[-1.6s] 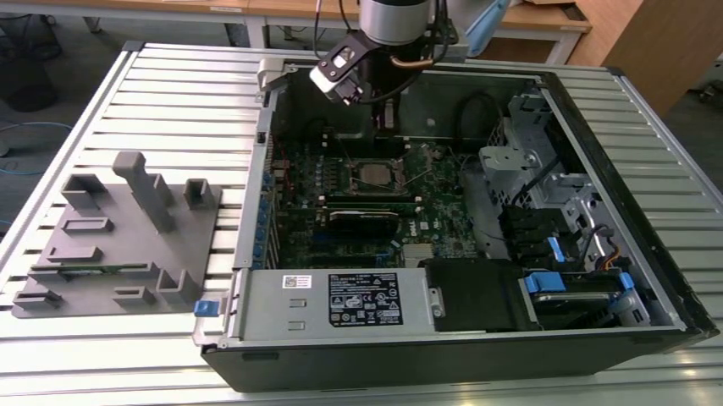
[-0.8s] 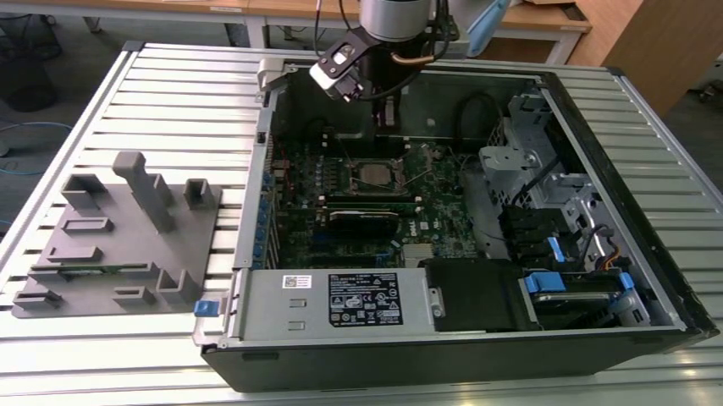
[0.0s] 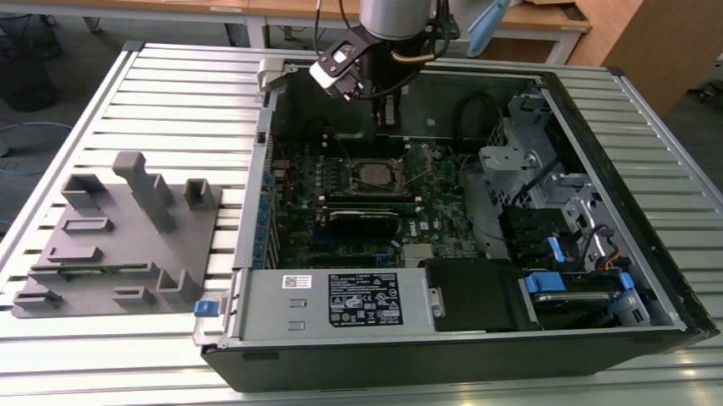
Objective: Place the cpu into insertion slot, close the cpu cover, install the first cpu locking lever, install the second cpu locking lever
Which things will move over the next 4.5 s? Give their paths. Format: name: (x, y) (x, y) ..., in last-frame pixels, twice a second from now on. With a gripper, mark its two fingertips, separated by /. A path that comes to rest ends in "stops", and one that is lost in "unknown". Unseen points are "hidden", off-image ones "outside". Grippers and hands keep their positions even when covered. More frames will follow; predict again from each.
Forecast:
gripper: (381, 154)/(380, 154) (381, 154)/(380, 154) (381, 154)/(380, 154) (382, 154)/(382, 154) (388, 154)/(388, 154) (394, 154)/(394, 154) (402, 154)/(402, 154) (411, 154)/(411, 154) (422, 154)/(422, 154) (432, 154)/(432, 154)

